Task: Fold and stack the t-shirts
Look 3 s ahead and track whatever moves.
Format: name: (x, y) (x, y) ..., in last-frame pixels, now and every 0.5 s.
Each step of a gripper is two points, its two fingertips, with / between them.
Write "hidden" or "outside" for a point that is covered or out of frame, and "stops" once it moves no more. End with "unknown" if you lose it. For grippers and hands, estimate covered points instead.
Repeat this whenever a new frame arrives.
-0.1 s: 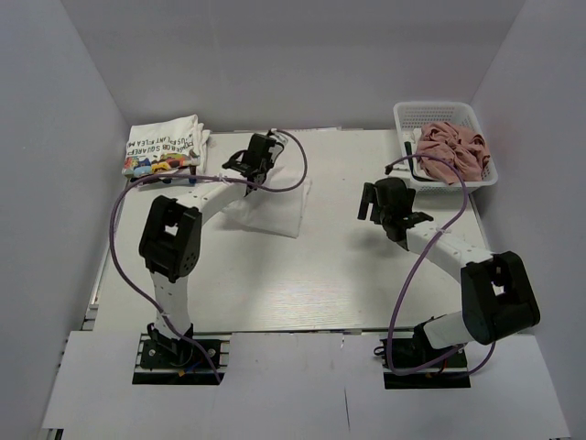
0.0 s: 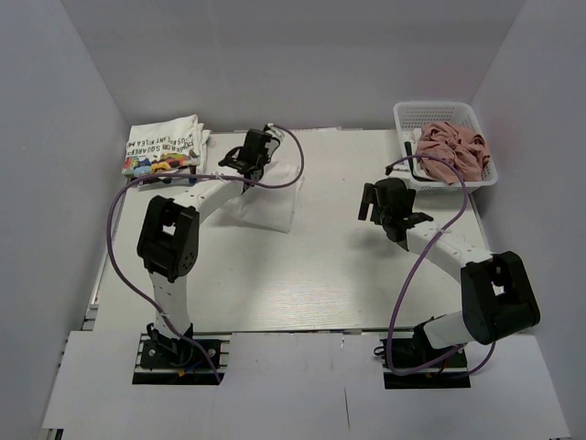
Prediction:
folded plain white t-shirt: (265, 197) (238, 176) (211, 156) (186, 137) (177, 138) (174, 141) (172, 140)
robot's left gripper: (242, 166)/(242, 166) (206, 129)/(206, 129) (180, 111)/(180, 111) (157, 109)/(157, 109) (145, 120)/(145, 120) (134, 120)/(134, 120) (117, 117)/(146, 123)

